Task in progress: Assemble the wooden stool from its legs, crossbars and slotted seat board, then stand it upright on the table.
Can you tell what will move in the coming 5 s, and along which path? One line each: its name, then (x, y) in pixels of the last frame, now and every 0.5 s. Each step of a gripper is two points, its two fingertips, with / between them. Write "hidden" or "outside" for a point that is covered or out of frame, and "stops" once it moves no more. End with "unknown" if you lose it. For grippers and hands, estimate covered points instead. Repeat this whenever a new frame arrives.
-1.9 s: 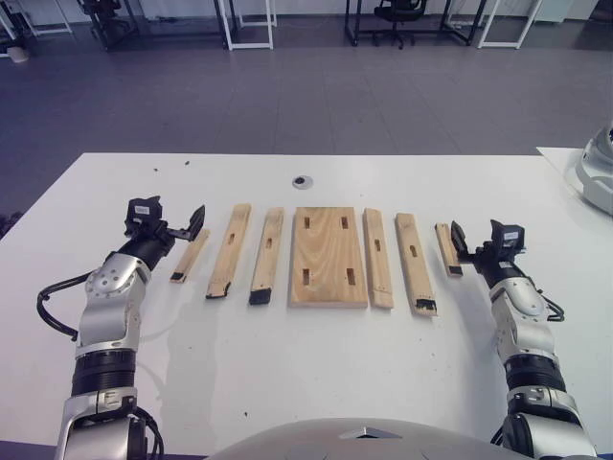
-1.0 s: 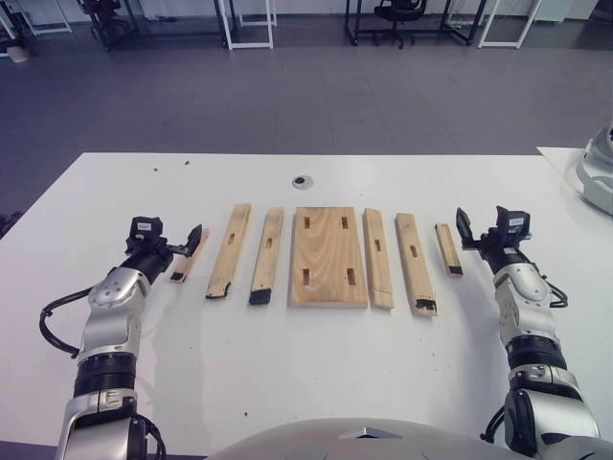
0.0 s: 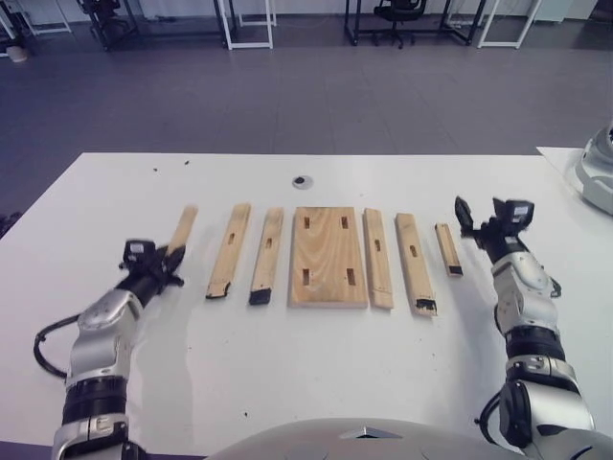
short wooden crossbar: (179, 235) (251, 187) (324, 139) (352, 126) (396, 214) (402, 222) (402, 223) (400, 224) stops
slotted wooden leg: (377, 258) (377, 258) (377, 258) (377, 258) (377, 258) (377, 258) (380, 258) (385, 257) (391, 256) stops
left gripper: (167, 245)/(185, 245) (232, 199)/(249, 205) (298, 153)/(313, 165) (324, 137)/(338, 153) (269, 171)/(298, 195) (248, 177)/(279, 197) (247, 179)/(278, 199) stops
right gripper: (457, 196)/(494, 197) (416, 146)/(445, 150) (375, 96)/(396, 102) (357, 88)/(374, 93) (398, 190)/(410, 193) (405, 197)/(417, 200) (406, 198)/(417, 201) (400, 201)/(410, 202) (385, 203)/(396, 201) (373, 216)/(394, 211) (371, 244)/(401, 237)

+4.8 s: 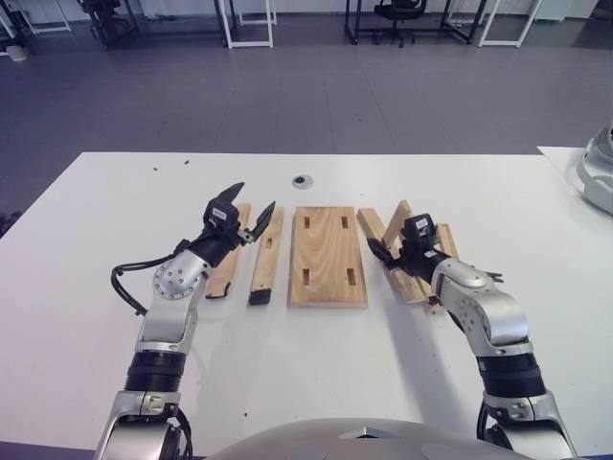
short wooden crossbar: (397, 223) (397, 223) (399, 216) (363, 180) (336, 166) (298, 195) (267, 217) (263, 226) (289, 236) (314, 237) (331, 241)
slotted wooden leg: (391, 255) (391, 255) (391, 245) (339, 197) (302, 173) (269, 207) (238, 234) (228, 242) (241, 230) (267, 220) (282, 230)
slotted wooden seat board: (328, 257) (328, 257) (325, 257) (324, 257) (324, 257) (324, 257) (319, 257) (312, 258) (307, 259) (320, 252) (328, 254)
left gripper: (244, 182)/(275, 201) (249, 185)/(280, 204) (252, 186)/(282, 204) (266, 148)/(284, 153) (278, 133)/(288, 130) (246, 175)/(255, 171) (215, 206)/(223, 201) (207, 215)/(216, 210) (221, 202)/(245, 197) (255, 196)/(279, 194) (227, 103)/(271, 98)
right gripper: (368, 238)/(399, 231) (375, 254)/(402, 245) (383, 254)/(407, 247) (346, 220)/(367, 204) (319, 205)/(338, 181) (337, 227)/(358, 200) (349, 256)/(368, 229) (347, 283)/(362, 256) (337, 289)/(351, 262) (348, 278)/(363, 250) (391, 234)/(416, 216)

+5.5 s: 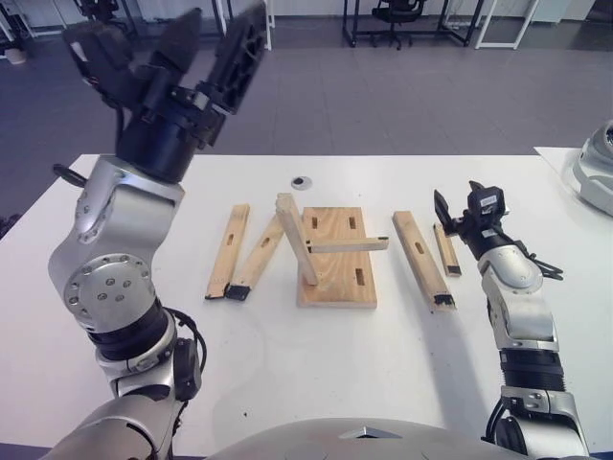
short wooden crossbar: (349, 245) (349, 245) (349, 245) (349, 245) (349, 245) (349, 245) (349, 245) (349, 245) (351, 246) (363, 243) (378, 231)
slotted wooden leg: (297, 239) (297, 239) (297, 239) (297, 239) (297, 239) (297, 239) (297, 239) (297, 239) (299, 239) (314, 240) (332, 231)
slotted wooden seat board: (335, 257) (335, 257) (335, 257) (335, 257) (335, 257) (335, 257) (335, 257) (335, 257) (337, 257) (345, 257) (354, 249)
wooden leg with black tip: (261, 254) (263, 249) (266, 244) (269, 239) (307, 74) (353, 108) (399, 142) (426, 192) (428, 248) (435, 235) (431, 221)
left gripper: (198, 10)/(262, 2) (215, 88)/(266, 85) (231, 167)/(269, 169) (248, 245)/(273, 252) (274, 104)/(296, 123) (269, 104)/(296, 132) (264, 104)/(297, 141) (258, 138)/(293, 173) (251, 205)/(285, 227) (251, 203)/(287, 223) (254, 198)/(291, 215)
right gripper: (435, 190)/(469, 181) (427, 197)/(460, 189) (418, 204)/(450, 196) (410, 211)/(441, 204) (374, 37)/(392, 41) (402, 68)/(418, 72) (430, 99)/(445, 102) (446, 148)/(459, 151) (443, 206)/(458, 209) (444, 193)/(460, 196) (430, 181)/(452, 185)

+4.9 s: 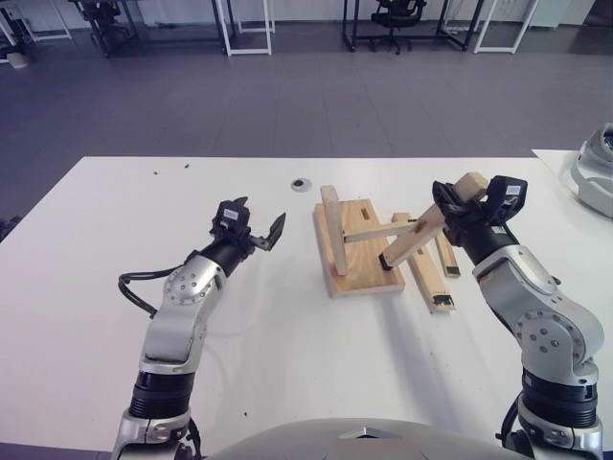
short wooden crossbar: (380, 231) (369, 233) (363, 234) (358, 234) (346, 235) (340, 234) (340, 233) (338, 232) (339, 232) (338, 230) (325, 239)
slotted wooden leg: (334, 230) (324, 235) (318, 236) (313, 236) (299, 230) (293, 225) (295, 225) (293, 222) (294, 222) (293, 222) (285, 225)
slotted wooden seat board: (356, 248) (346, 250) (341, 250) (337, 250) (334, 248) (333, 247) (333, 247) (331, 245) (331, 244) (331, 241) (330, 253)
wooden leg with black tip: (434, 221) (418, 219) (411, 219) (404, 218) (394, 224) (389, 228) (388, 226) (386, 224) (387, 224) (387, 221) (370, 239)
left gripper: (247, 196)/(285, 213) (280, 204)/(315, 224) (269, 221)/(305, 237) (259, 238)/(295, 250) (262, 241)/(295, 253) (253, 214)/(288, 222) (237, 183)/(278, 189) (247, 185)/(284, 197) (247, 135)/(284, 147) (187, 155)/(226, 165) (186, 191)/(220, 207)
right gripper: (435, 181)/(455, 185) (413, 183)/(439, 185) (402, 223)/(423, 216) (391, 263)/(408, 247) (376, 279)/(389, 261) (388, 246)/(405, 232) (412, 202)/(436, 191) (404, 189)/(427, 177) (382, 143)/(405, 133) (384, 165)/(403, 153) (382, 192)/(397, 177)

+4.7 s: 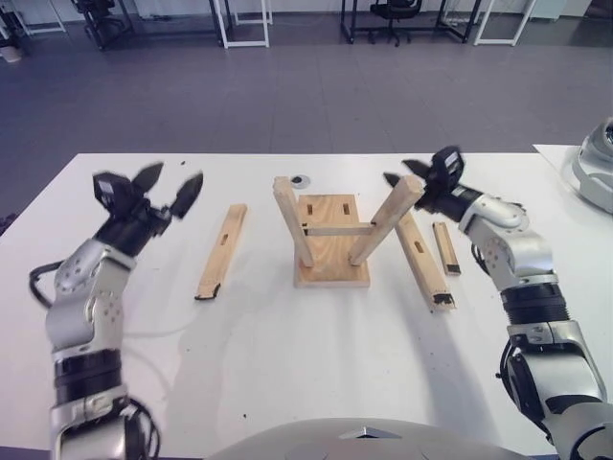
short wooden crossbar: (338, 229) (316, 245) (294, 261) (277, 235) (280, 230) (305, 214) (322, 203) stops
slotted wooden leg: (293, 221) (279, 227) (265, 232) (274, 202) (286, 197) stops
slotted wooden seat board: (330, 241) (329, 261) (328, 281) (328, 278) (328, 283) stops
wooden leg with black tip: (387, 219) (358, 252) (330, 285) (265, 266) (258, 257) (318, 217) (362, 192) stops
short wooden crossbar: (448, 250) (448, 250) (448, 250) (448, 250) (448, 250) (448, 250) (448, 250) (448, 250) (447, 249) (409, 205) (346, 132)
left gripper: (163, 163)/(202, 172) (202, 209)/(231, 230) (241, 256)/(260, 288) (244, 241)/(267, 273) (239, 253)/(249, 293) (261, 239)/(271, 277) (266, 213)/(286, 246) (243, 201)/(272, 226) (216, 196)/(253, 211) (227, 148)/(260, 154) (261, 72)/(283, 69)
right gripper: (384, 173)/(402, 161) (380, 205)/(393, 188) (376, 236)/(385, 215) (388, 268)/(390, 245) (378, 240)/(386, 219) (368, 255)/(374, 234) (388, 242)/(402, 224) (412, 229)/(434, 218) (425, 242)/(449, 238) (395, 208)/(418, 200) (337, 143)/(357, 124)

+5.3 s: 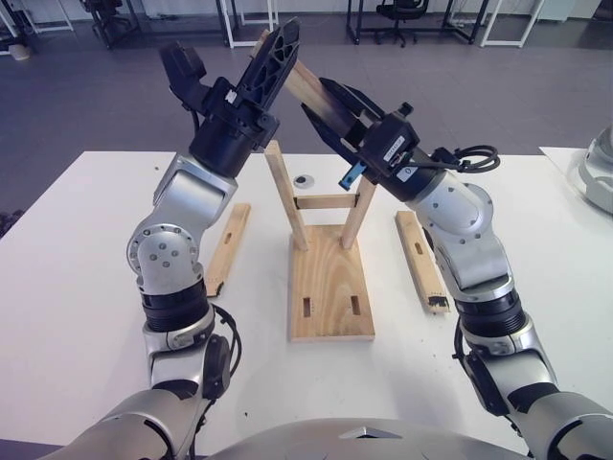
wooden leg with black-edged tip: (224, 251) (224, 251) (224, 251) (224, 251) (223, 252) (223, 252) (218, 253) (212, 254) (210, 255) (220, 188) (236, 75)
short wooden crossbar: (308, 88) (275, 114) (173, 196) (200, 212) (200, 215) (199, 219) (199, 220) (199, 220) (201, 221) (192, 156) (176, 46)
left gripper: (282, 27)/(297, 18) (252, 69)/(264, 63) (154, 172)/(162, 167) (182, 190)/(191, 185) (182, 194)/(191, 189) (181, 199)/(190, 194) (183, 205)/(196, 201) (186, 213)/(206, 210) (190, 240)/(218, 242) (194, 201)/(226, 210) (198, 110)/(228, 124)
right gripper: (302, 103)/(320, 79) (324, 121)/(345, 93) (444, 165)/(472, 154) (439, 206)/(463, 200) (438, 209)/(462, 203) (436, 212)/(460, 207) (435, 213)/(459, 207) (434, 213)/(458, 206) (434, 212)/(458, 204) (418, 144)/(440, 141) (390, 32)/(410, 36)

